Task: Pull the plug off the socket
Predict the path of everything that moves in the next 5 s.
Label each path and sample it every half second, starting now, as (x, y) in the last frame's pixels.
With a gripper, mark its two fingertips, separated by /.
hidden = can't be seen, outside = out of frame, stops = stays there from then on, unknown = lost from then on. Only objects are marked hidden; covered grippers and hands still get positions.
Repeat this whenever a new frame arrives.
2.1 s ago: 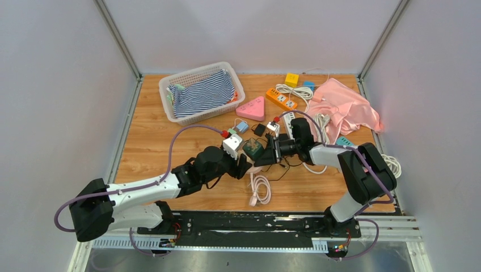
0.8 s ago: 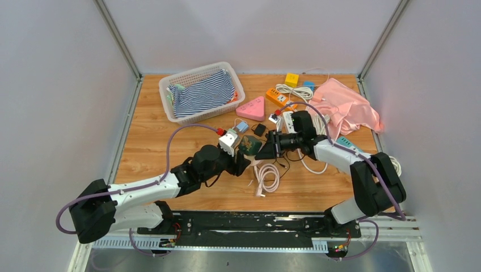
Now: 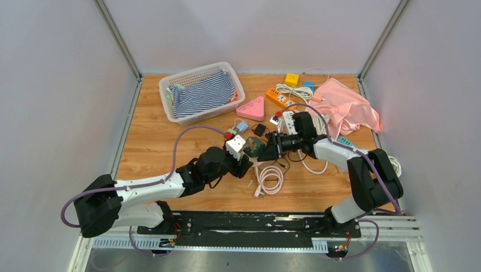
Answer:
robot's left gripper: (243, 153)/(253, 162) (244, 155)/(253, 163) (241, 154)/(252, 160) (244, 157)/(255, 164) (244, 156)/(254, 161) (244, 161)/(255, 166) stops

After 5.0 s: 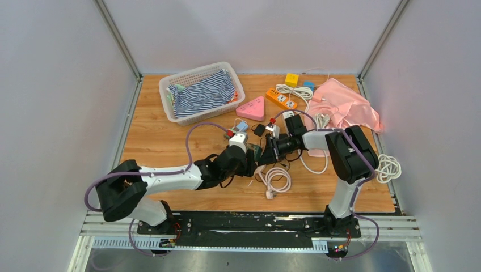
robot's left gripper: (245, 163)/(257, 165) (244, 162)/(255, 165) (244, 162)/(256, 167) (243, 162)/(254, 166) (243, 160)/(255, 165) (233, 157)/(244, 163) (196, 146)/(208, 145) (197, 149)/(208, 145) (196, 147)/(211, 141) (205, 142)/(220, 142) (228, 147)/(243, 154)

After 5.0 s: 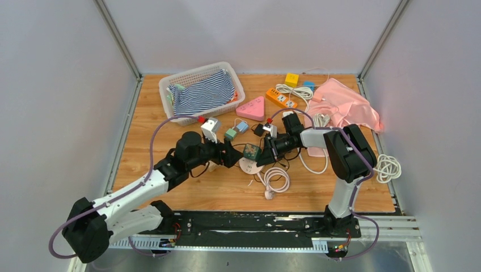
robot's left gripper: (228, 147)/(243, 154) (240, 145)/(258, 153) (244, 146)/(261, 152) (245, 147)/(260, 152) (247, 148)/(260, 152) (248, 148)/(261, 153) (249, 148)/(261, 153) (245, 148)/(258, 151) (247, 150)/(260, 154) (246, 149)/(258, 153) (244, 149)/(256, 153)

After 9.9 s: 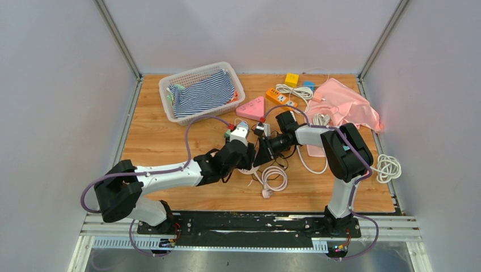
dark green cube plug: hidden hidden hidden hidden hidden hidden hidden hidden (240, 157) (235, 158) (230, 157)
robot's left gripper: (241, 153)/(253, 157) (241, 154)/(254, 158) (238, 154)/(250, 157) (240, 155)/(253, 158) (239, 155)/(251, 158) (238, 155)/(250, 158) (239, 156)/(252, 159) (239, 156)/(252, 160) (234, 156)/(246, 160) (232, 156)/(244, 161) (221, 154)/(233, 158)

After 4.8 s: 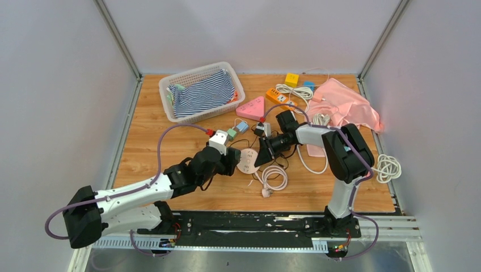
dark green cube plug: (232, 158) (227, 155) (222, 153) (219, 151) (218, 151) (216, 152) stops
robot's left gripper: (225, 155)/(237, 160) (216, 151)/(229, 155) (212, 150)/(224, 153) (213, 147)/(226, 149) (214, 148)/(227, 150) (210, 145)/(224, 148) (204, 141)/(222, 145) (211, 131)/(230, 139) (195, 126)/(216, 137) (183, 128)/(203, 141) (180, 132)/(200, 144)
robot's right gripper: (256, 165)/(258, 164) (257, 165)/(259, 162) (260, 163)/(266, 155) (266, 155)/(272, 141) (278, 143)/(285, 129) (286, 142)/(295, 127) (297, 144)/(309, 126) (306, 141)/(324, 124) (309, 134)/(328, 117) (310, 128)/(330, 111) (311, 126)/(332, 112)

